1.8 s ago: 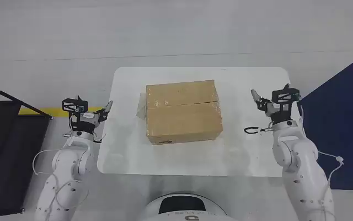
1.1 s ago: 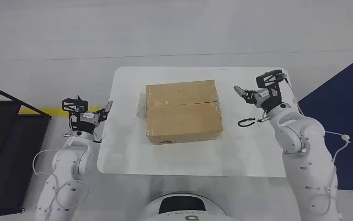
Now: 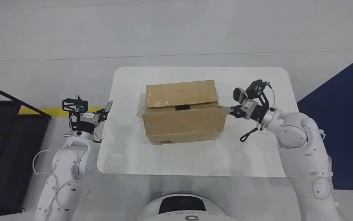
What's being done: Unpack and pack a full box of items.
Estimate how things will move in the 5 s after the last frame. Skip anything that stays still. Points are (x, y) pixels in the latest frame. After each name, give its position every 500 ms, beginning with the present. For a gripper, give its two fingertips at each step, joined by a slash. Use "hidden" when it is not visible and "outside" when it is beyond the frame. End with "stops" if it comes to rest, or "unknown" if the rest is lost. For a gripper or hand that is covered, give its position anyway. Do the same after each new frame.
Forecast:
robot's right gripper: (217, 109)/(235, 91) (219, 135)/(230, 106) (218, 127)/(235, 103) (213, 107)/(235, 89) (211, 73)/(236, 67) (198, 67)/(223, 64) (194, 70)/(215, 62) (169, 106)/(180, 101) (174, 76)/(163, 91) (159, 93)/(165, 95) (156, 104)/(170, 104)

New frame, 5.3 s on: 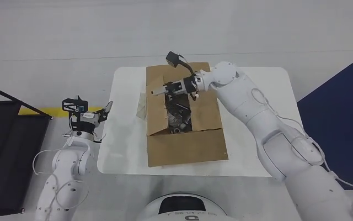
flanged metal cylinder: (189, 120) (189, 120) (189, 120) (190, 119) (193, 118) stops
metal rod with black band: (190, 109) (190, 109) (190, 109) (192, 109) (196, 109) (200, 110) (198, 110) (195, 110) stops
robot's left gripper: (77, 98)/(113, 103) (73, 96)/(110, 99) (100, 96)/(132, 109) (118, 93)/(146, 110) (130, 87)/(157, 103) (147, 72)/(174, 95) (183, 91)/(197, 118) (206, 77)/(225, 107) (208, 66)/(230, 93) (121, 59)/(155, 72) (89, 70)/(122, 82)
robot's right gripper: (153, 93)/(161, 96) (129, 118)/(142, 111) (140, 92)/(151, 91) (215, 72)/(216, 71) (225, 96)/(222, 96) (239, 94)/(233, 97) (230, 99)/(224, 103) (244, 94)/(234, 99) (267, 103)/(251, 93) (224, 95)/(227, 103) (183, 96)/(201, 90)

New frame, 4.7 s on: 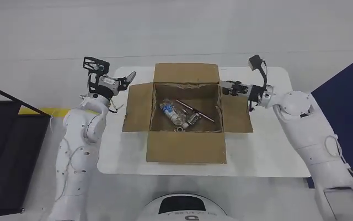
flanged metal cylinder: (193, 118) (193, 118) (193, 118) (191, 113) (200, 89) hidden hidden hidden hidden hidden (255, 105)
robot's left gripper: (103, 64)/(137, 74) (88, 71)/(122, 82) stops
robot's right gripper: (219, 83)/(223, 87) (178, 115)/(201, 103) (181, 122)/(202, 111) (192, 114)/(193, 113) (192, 87)/(193, 86) (266, 92)/(268, 92) (305, 103)/(306, 104) (271, 102)/(273, 102) (263, 103)/(265, 102) (246, 99)/(276, 97) (212, 80)/(238, 73)

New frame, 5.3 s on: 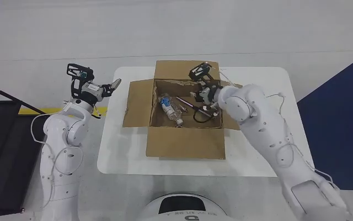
robot's right gripper: (189, 94)/(199, 87) (189, 106)/(198, 99) (192, 111)/(196, 107) (189, 108)/(191, 107) (194, 102)/(194, 102) (196, 106)/(199, 104) (189, 120)/(208, 106) (193, 114)/(204, 108) (200, 104)/(200, 104) (194, 116)/(201, 111) (193, 118)/(201, 113)

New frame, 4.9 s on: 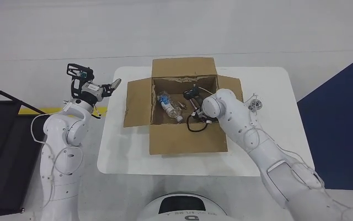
robot's right gripper: (193, 117)/(201, 113) (194, 111)/(196, 111) (200, 112)/(203, 111) (193, 117)/(209, 109) (196, 117)/(203, 114) (200, 107)/(200, 107) (192, 114)/(202, 108) (189, 114)/(199, 109) (191, 115)/(199, 110) (195, 112)/(196, 111) (193, 107)/(194, 107)

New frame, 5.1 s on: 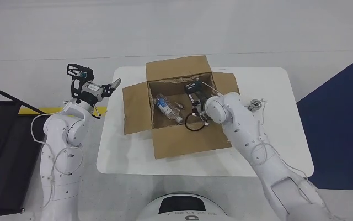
metal rod with black band: (195, 104) (192, 90) (234, 79) (250, 92) (265, 105) (263, 110) (259, 112) (257, 112) stops
robot's right gripper: (195, 107)/(196, 107) (193, 92)/(194, 92) (233, 82)/(233, 81) (267, 102)/(268, 102) (267, 105)/(267, 105) (263, 107)/(263, 108) (258, 110)/(259, 111) (256, 110)/(260, 115) (270, 99)/(276, 107) (223, 80)/(243, 77) (189, 78)/(215, 72)

